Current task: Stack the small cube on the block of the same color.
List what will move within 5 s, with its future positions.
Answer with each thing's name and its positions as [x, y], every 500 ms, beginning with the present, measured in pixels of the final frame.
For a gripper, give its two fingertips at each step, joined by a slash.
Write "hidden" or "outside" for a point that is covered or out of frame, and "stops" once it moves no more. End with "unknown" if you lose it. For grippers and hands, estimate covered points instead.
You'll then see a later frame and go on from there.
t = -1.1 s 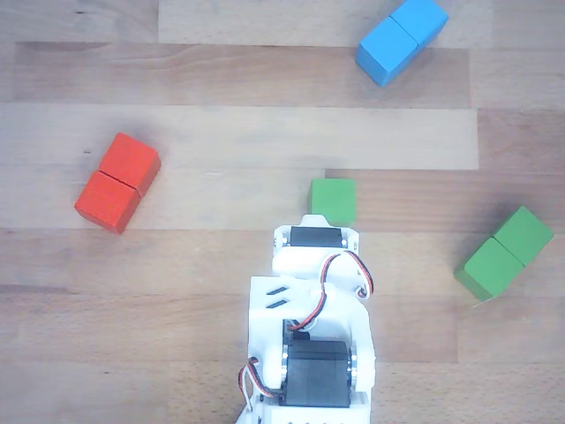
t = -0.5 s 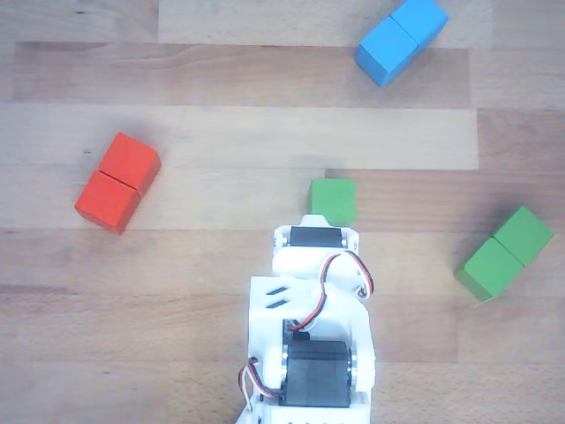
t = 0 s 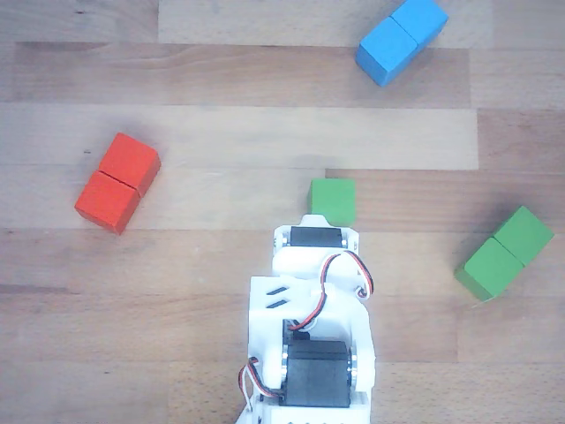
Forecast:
white robot gripper: [313, 219]/[313, 230] [314, 219]/[314, 229] [314, 218]/[314, 228] [317, 195]/[317, 207] [318, 184]/[318, 198] [321, 156]/[321, 200] [339, 153]/[334, 214] [337, 168]/[333, 228] [336, 173]/[332, 225] [336, 178]/[332, 222] [338, 174]/[334, 216]

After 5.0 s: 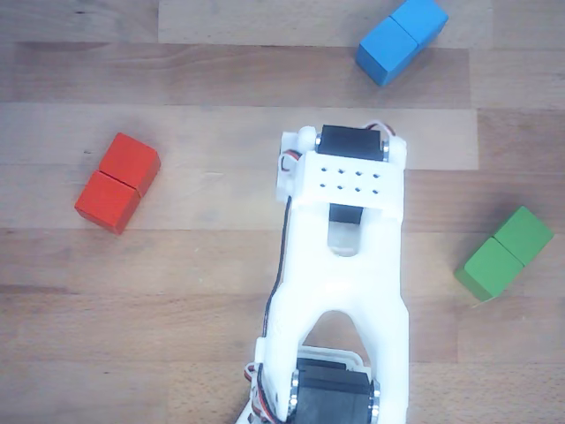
white robot gripper: [338, 173]/[335, 216] [423, 144]/[410, 183] [529, 183]/[502, 216] [539, 214]/[509, 243] [543, 224]/[511, 253] [534, 196]/[497, 237] [468, 136]/[441, 197] [337, 89]/[343, 163] [322, 153]/[321, 172] [320, 221]/[320, 232] [323, 217]/[322, 229]

